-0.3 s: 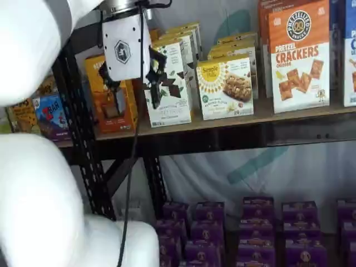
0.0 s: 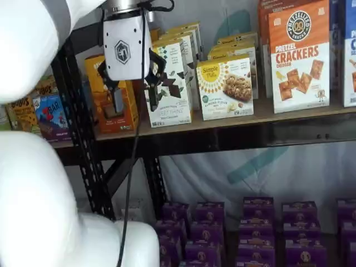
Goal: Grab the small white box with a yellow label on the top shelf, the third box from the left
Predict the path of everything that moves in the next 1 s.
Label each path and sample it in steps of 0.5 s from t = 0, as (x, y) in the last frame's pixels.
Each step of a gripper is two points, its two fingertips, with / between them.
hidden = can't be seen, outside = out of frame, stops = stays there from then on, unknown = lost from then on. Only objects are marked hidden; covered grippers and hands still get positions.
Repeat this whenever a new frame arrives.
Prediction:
gripper: (120, 109)/(152, 109) (130, 108)/(162, 105) (150, 100)/(181, 94)

